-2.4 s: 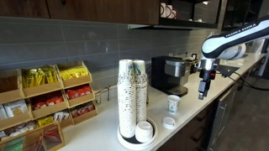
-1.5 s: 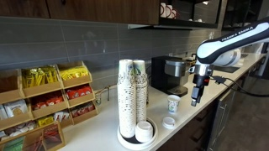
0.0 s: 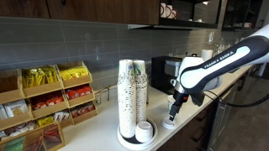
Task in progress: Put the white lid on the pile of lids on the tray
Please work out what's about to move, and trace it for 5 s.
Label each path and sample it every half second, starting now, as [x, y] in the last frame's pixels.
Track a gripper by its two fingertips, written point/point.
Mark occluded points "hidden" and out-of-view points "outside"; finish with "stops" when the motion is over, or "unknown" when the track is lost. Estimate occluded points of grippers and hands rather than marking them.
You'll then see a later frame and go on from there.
gripper: [176, 113]/[172, 120] [176, 115]/[169, 123] [176, 118]/[169, 125] [176, 118]/[169, 125] [173, 116]/[165, 122] [174, 117]/[165, 123] stops

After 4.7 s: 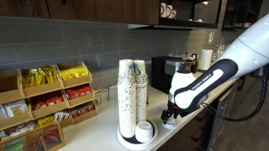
white plastic cup lid: [169, 122] [169, 122] [169, 122] [168, 121] [168, 121] [168, 121] [167, 120] [165, 118] [163, 117] [161, 117] [159, 117]
gripper: [174, 118]/[165, 124] [173, 118]/[164, 123] [172, 119]/[164, 123] [171, 117]/[163, 121] [171, 117]/[163, 121] [171, 117]/[163, 121] [170, 116]/[162, 120] [169, 114]/[161, 118] [168, 112]/[160, 117] [165, 111]/[158, 116] [163, 112]/[156, 117]

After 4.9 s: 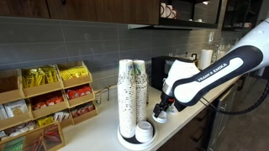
white plastic cup lid: [160, 117] [158, 117] [156, 117] [153, 118] [150, 120] [148, 121] [147, 123] [145, 124] stops
gripper: [164, 112]/[156, 117] [161, 111]/[154, 117] [160, 111]/[153, 117] [157, 112]/[150, 119] [153, 113]/[147, 120] [151, 114]/[145, 122] [149, 115]/[144, 124] [147, 116]/[142, 125] [146, 118]/[141, 127] [147, 117]/[141, 127] [151, 114]/[146, 125]

